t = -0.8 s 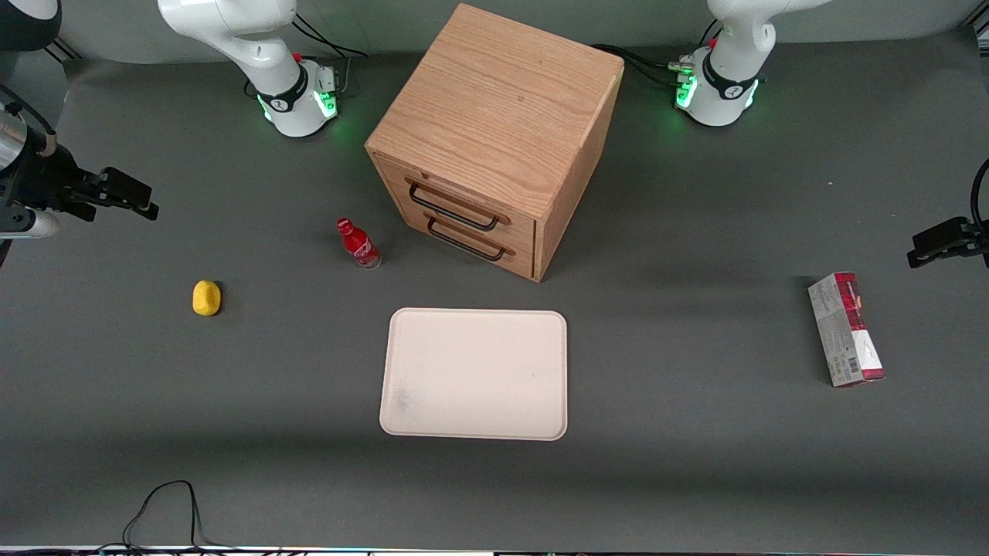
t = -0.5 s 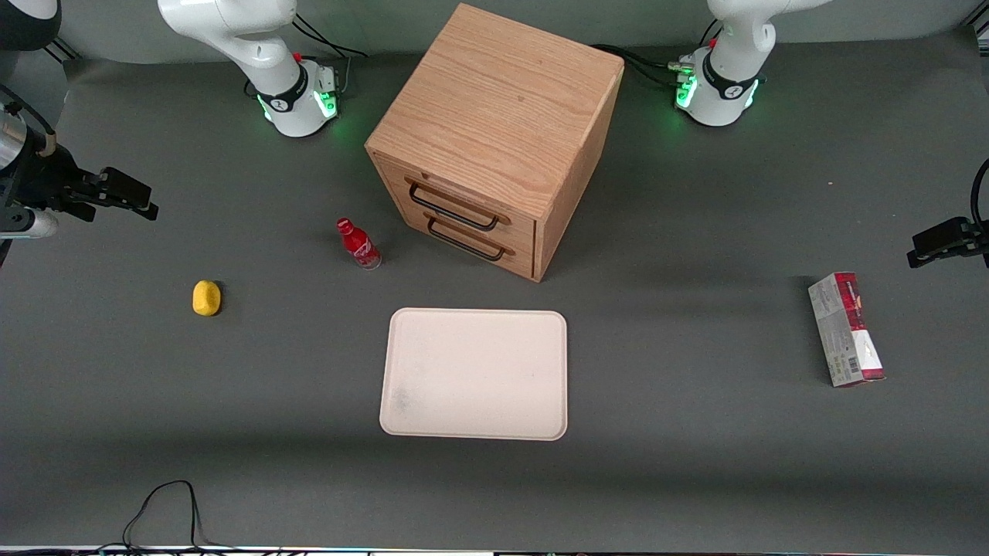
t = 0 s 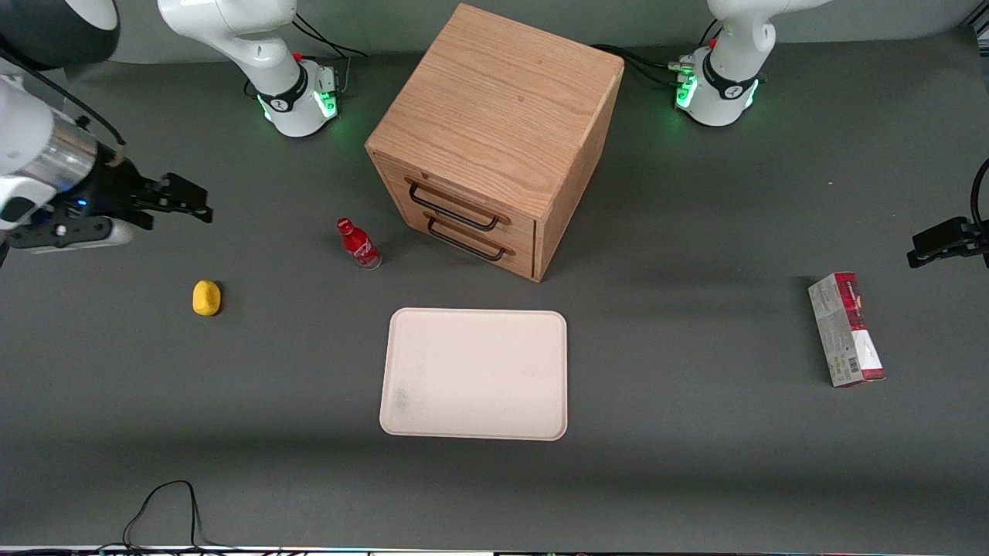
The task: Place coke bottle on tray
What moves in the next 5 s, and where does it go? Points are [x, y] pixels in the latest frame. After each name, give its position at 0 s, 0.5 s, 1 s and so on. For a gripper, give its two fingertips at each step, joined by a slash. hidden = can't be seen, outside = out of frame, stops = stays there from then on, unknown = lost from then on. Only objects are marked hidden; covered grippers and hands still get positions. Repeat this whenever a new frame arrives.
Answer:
red coke bottle: [359, 244] [359, 244] [359, 244] [359, 244] [359, 247] [359, 254] [353, 263] [317, 280] [332, 331] [387, 382] [392, 387]
gripper: [158, 224]/[212, 217] [273, 235]/[323, 232] [309, 233]/[352, 231] [321, 232]/[363, 230] [328, 234]/[359, 232] [339, 241]/[353, 241] [330, 251]/[345, 250] [283, 261]/[302, 261] [303, 329]/[322, 329] [373, 380]/[390, 379] [385, 390]/[401, 388]

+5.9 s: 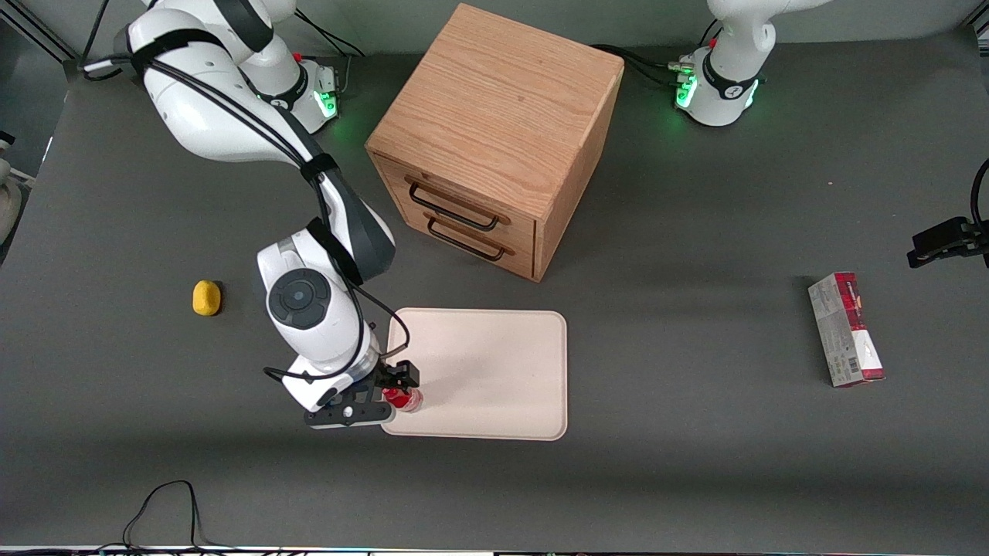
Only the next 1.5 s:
gripper: [357, 395]/[405, 391] [275, 358]/[330, 357] [154, 262]/[212, 260] [146, 216]/[203, 215]

